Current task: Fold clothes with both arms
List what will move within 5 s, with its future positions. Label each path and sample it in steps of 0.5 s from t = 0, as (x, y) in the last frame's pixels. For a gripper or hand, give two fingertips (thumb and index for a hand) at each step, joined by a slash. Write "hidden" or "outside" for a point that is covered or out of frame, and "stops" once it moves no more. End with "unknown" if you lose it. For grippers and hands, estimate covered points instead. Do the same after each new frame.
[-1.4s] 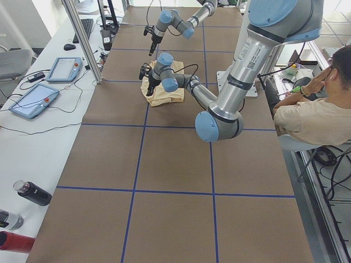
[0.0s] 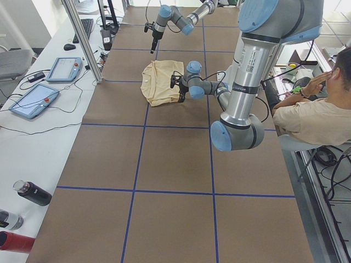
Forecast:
pale yellow shirt: (163, 83) (162, 84) (160, 85) (158, 87) (153, 92) (147, 94) (144, 96) stops
person's left hand: (326, 83)/(332, 73) (326, 81)/(332, 70) (327, 79)/(331, 67) (327, 77)/(331, 64) (326, 77)/(330, 64) (325, 75)/(330, 63) (324, 77)/(330, 66) (324, 83)/(330, 72) (323, 84)/(329, 74) (322, 84)/(328, 75) (322, 84)/(326, 76)
robot's left gripper: (179, 102)/(180, 94) (180, 99)/(180, 97) (179, 99)/(179, 99) (162, 106)/(162, 106) (135, 109)/(135, 109) (117, 102)/(117, 102) (113, 103)/(117, 98) (118, 109)/(125, 99) stops
robot's right gripper: (151, 54)/(153, 47) (151, 53)/(153, 47) (152, 54)/(153, 47) (152, 54)/(153, 48) (152, 54)/(153, 48) (152, 54)/(153, 48) (153, 58)/(155, 52) (152, 71)/(156, 65) (154, 80)/(158, 73) stops

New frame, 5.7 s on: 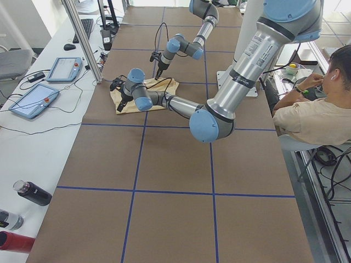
pale yellow shirt: (144, 96) (150, 92) (155, 89) (158, 88) (162, 86) stops
person's left hand: (321, 83)/(325, 77) (321, 82)/(325, 76) (321, 81)/(325, 76) (320, 81)/(324, 75) (320, 81)/(324, 75) (319, 80)/(323, 75) (319, 80)/(323, 74) (319, 80)/(323, 74) (319, 79)/(322, 73) (303, 85)/(304, 79) (287, 90)/(285, 85)
robot's right gripper: (156, 80)/(157, 77) (158, 77)/(158, 77) (171, 71)/(171, 71) (174, 71)/(175, 69) (167, 74)/(169, 67) (169, 80)/(170, 71) (171, 79)/(171, 70) (172, 70)/(171, 61) (172, 63)/(171, 55) (164, 68)/(164, 59) (157, 77)/(158, 68)

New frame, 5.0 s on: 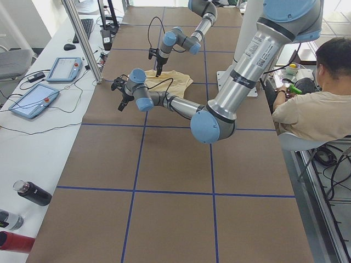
pale yellow shirt: (162, 86) (162, 86) (160, 82) (159, 78) stops
robot's left gripper: (121, 110)/(128, 100) (121, 110)/(128, 100) (121, 110)/(128, 100) (121, 110)/(128, 100) (122, 108)/(128, 98) (137, 94)/(141, 83) (168, 89)/(169, 77) (180, 94)/(179, 83) (181, 95)/(181, 87) stops
robot's right gripper: (157, 77)/(158, 68) (157, 79)/(157, 70) (157, 74)/(157, 65) (156, 65)/(155, 56) (156, 62)/(156, 53) (161, 51)/(161, 44) (168, 44)/(169, 39) (170, 43)/(171, 40) stops

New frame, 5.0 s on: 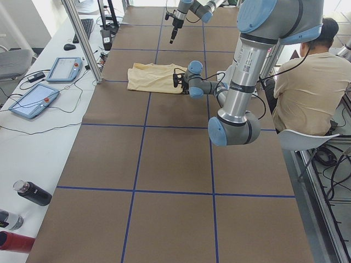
robot's right gripper: (171, 44)/(172, 40) (171, 46)/(173, 42) (178, 53)/(180, 49) (185, 58)/(187, 55) (188, 67)/(192, 64) (187, 71)/(191, 68) (186, 73)/(190, 70) (186, 74)/(189, 72) (186, 74)/(188, 73) stops

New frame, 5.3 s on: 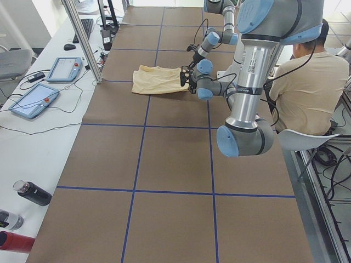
pale yellow shirt: (162, 80) (167, 81) (172, 81) (177, 82) (175, 83) (173, 84) stops
robot's left gripper: (189, 88)/(189, 88) (195, 80)/(195, 80) (207, 71)/(207, 71) (200, 71)/(200, 71) (184, 78)/(184, 78) (173, 83)/(173, 83) (164, 88)/(164, 88) (160, 92)/(160, 86) (154, 93)/(157, 82) stops
robot's right gripper: (186, 72)/(186, 72) (190, 64)/(190, 64) (199, 56)/(199, 56) (190, 60)/(190, 59) (178, 60)/(178, 60) (167, 63)/(167, 63) (161, 66)/(161, 66) (156, 67)/(158, 64) (163, 73)/(166, 68) (169, 76)/(170, 72) (165, 71)/(165, 71)

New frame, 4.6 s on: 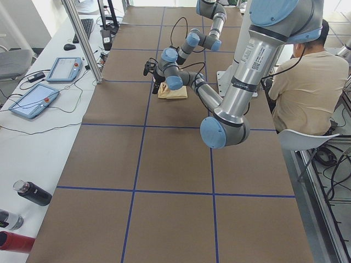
robot's left gripper: (153, 93)/(157, 82) (154, 94)/(157, 83) (154, 94)/(157, 83) (154, 92)/(158, 81) (153, 94)/(159, 84) (138, 122)/(149, 113) (135, 174)/(147, 159) (152, 199)/(161, 180) (156, 196)/(163, 176) (158, 199)/(164, 179) (158, 200)/(164, 180)
robot's right gripper: (169, 76)/(170, 72) (164, 70)/(164, 70) (155, 67)/(155, 67) (150, 66)/(152, 62) (151, 45)/(152, 40) (160, 19)/(159, 14) (178, 5)/(176, 0) (188, 5)/(187, 1) (186, 5)/(185, 2) stops

